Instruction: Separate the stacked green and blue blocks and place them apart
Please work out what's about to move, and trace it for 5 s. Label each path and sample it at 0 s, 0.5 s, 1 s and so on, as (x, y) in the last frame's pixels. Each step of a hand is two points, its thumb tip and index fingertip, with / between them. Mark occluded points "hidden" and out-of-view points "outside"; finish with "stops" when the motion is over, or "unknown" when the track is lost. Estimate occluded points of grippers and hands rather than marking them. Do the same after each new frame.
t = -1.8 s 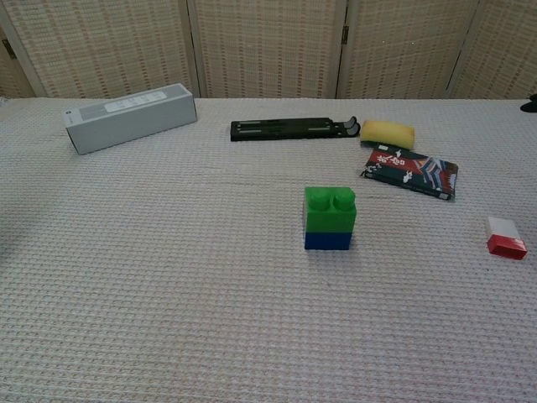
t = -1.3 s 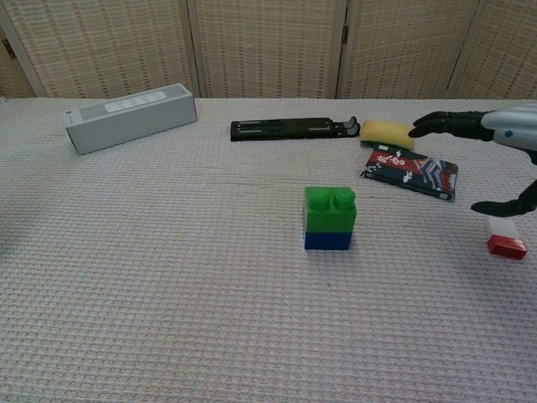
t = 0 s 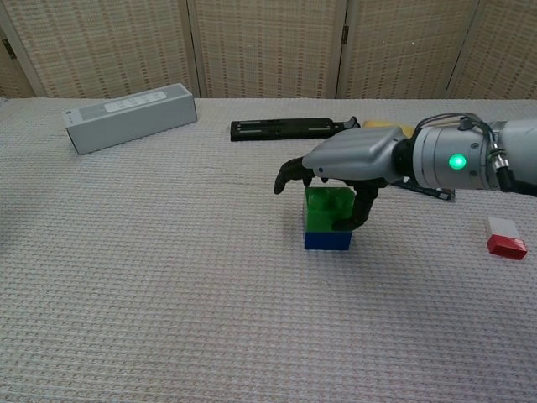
green toy block: (329, 211) (331, 209) (321, 205) (282, 182) (247, 157) (220, 134) (198, 139) (186, 146) (186, 151) (180, 151) (178, 153)
blue toy block: (327, 229) (328, 228) (318, 225) (280, 205) (245, 183) (218, 164) (196, 168) (184, 175) (185, 179) (178, 179) (177, 181)
left robot hand: outside outside outside (0, 178)/(12, 116) (27, 187)/(49, 124) (71, 201)/(110, 139) (105, 204)/(153, 145) (123, 206)/(169, 149) (130, 203)/(174, 149) (141, 202)/(181, 151) (148, 196)/(183, 149)
right robot hand: (332, 227)/(277, 192) (341, 222)/(298, 200) (328, 221)/(294, 201) (290, 198)/(254, 179) (255, 173)/(215, 154) (227, 153)/(186, 131) (206, 156)/(164, 133) (193, 164)/(153, 141) (191, 169)/(154, 147) (185, 169)/(147, 146) (183, 172)/(145, 147)

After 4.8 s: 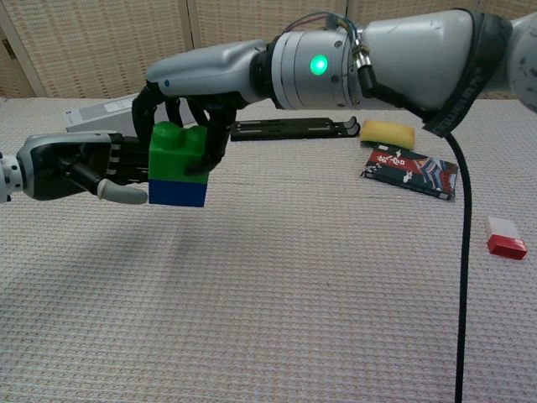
green toy block: (180, 154) (176, 153) (175, 150) (173, 147) (175, 140) (167, 125) (168, 108) (208, 87) (299, 106) (350, 165) (372, 200)
blue toy block: (179, 181) (175, 181) (173, 178) (172, 175) (173, 169) (172, 161) (171, 163) (152, 153) (90, 136) (34, 145) (28, 177)
left robot hand: (147, 197)/(184, 149) (149, 195)/(181, 149) (150, 190)/(174, 149) (150, 189)/(172, 148) (151, 181)/(169, 144) (150, 181)/(165, 144) (149, 175)/(159, 149) (131, 162)/(138, 141) (69, 146)/(78, 124) (14, 144)/(25, 120) outside
right robot hand: (185, 172)/(147, 148) (181, 171)/(143, 147) (181, 169)/(143, 145) (177, 165)/(140, 142) (180, 159)/(143, 135) (172, 144)/(135, 118) (173, 128)/(135, 100) (212, 106)/(174, 78) (302, 124)/(266, 97) (354, 182)/(316, 154) (376, 216)/(331, 183)

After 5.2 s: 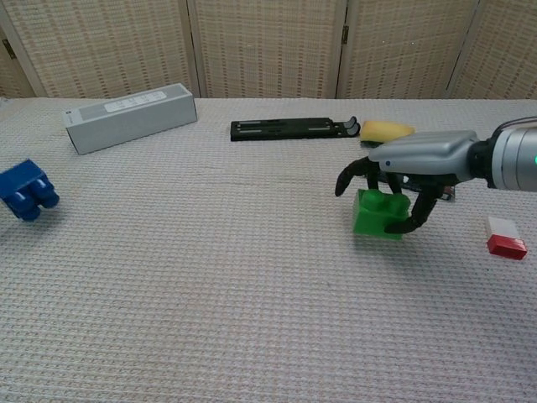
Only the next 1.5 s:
green toy block: (381, 214) (391, 219) (387, 248) (390, 249)
blue toy block: (26, 190) (36, 205) (45, 219) (45, 220)
right robot hand: (385, 229)/(337, 195) (408, 201)/(345, 148) (438, 179)/(374, 121) outside

